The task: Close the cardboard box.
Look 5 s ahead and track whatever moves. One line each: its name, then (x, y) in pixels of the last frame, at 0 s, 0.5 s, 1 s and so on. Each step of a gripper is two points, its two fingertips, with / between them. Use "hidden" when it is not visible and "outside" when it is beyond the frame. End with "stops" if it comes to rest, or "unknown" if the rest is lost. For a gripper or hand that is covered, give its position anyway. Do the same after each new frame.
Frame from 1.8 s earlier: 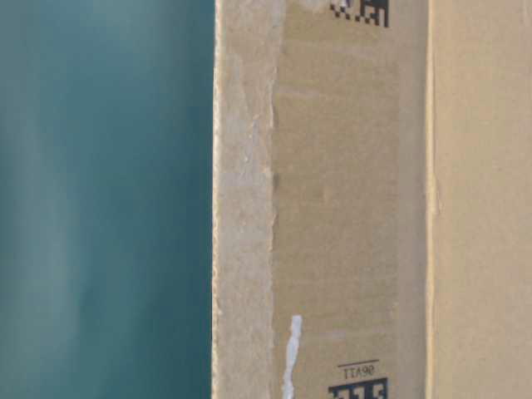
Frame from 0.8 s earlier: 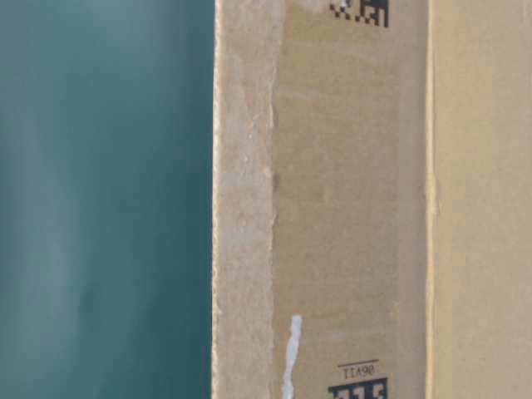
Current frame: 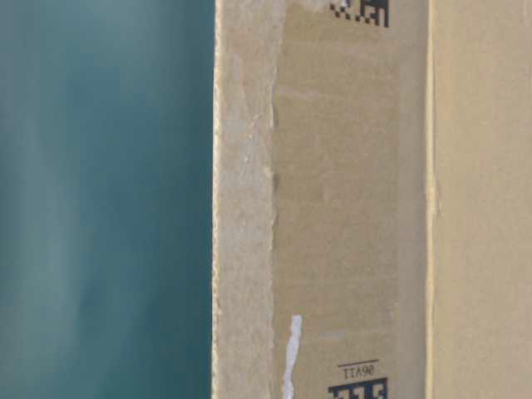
cardboard box: (373, 199) (373, 199) (373, 199) (373, 199) (373, 199) (373, 199) (373, 199) (373, 199) (372, 199) (373, 199) (392, 200)
left gripper: outside outside outside (315, 225)/(315, 225) (321, 191)/(321, 191) (330, 168)/(330, 168) (340, 163)/(340, 163) (340, 162)/(340, 162) stops

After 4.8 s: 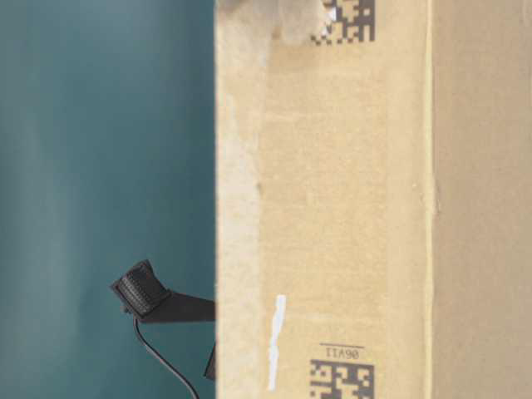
cardboard box: (374, 199) (415, 201) (411, 203) (407, 204) (406, 204) (406, 204) (401, 204) (392, 204) (388, 204) (404, 203) (427, 202)
left gripper: (339, 161)/(339, 161) (338, 160)/(334, 158) (292, 165)/(287, 163) (246, 171)/(239, 168) (227, 181)/(221, 178) (258, 202)/(255, 199) (268, 213)/(265, 208) (246, 212)/(242, 208) (256, 238)/(251, 233) (293, 255)/(288, 250) (337, 267)/(332, 262)
right gripper: outside (320, 56)/(307, 60) (341, 61)/(328, 65) (362, 66)/(350, 71) (371, 68)/(358, 73) stops

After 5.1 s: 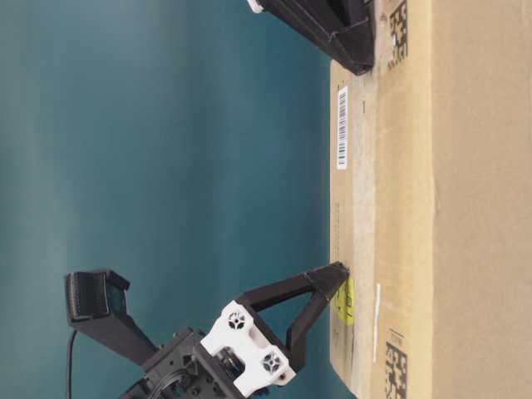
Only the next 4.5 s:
left gripper: (347, 270)/(343, 264) (347, 270)/(343, 264) (348, 269)/(343, 263) (299, 293)/(287, 286) (319, 321)/(301, 315) (359, 334)/(345, 329) (362, 334)/(348, 329) stops
right gripper: (370, 70)/(357, 75) (358, 76)/(347, 81) stops

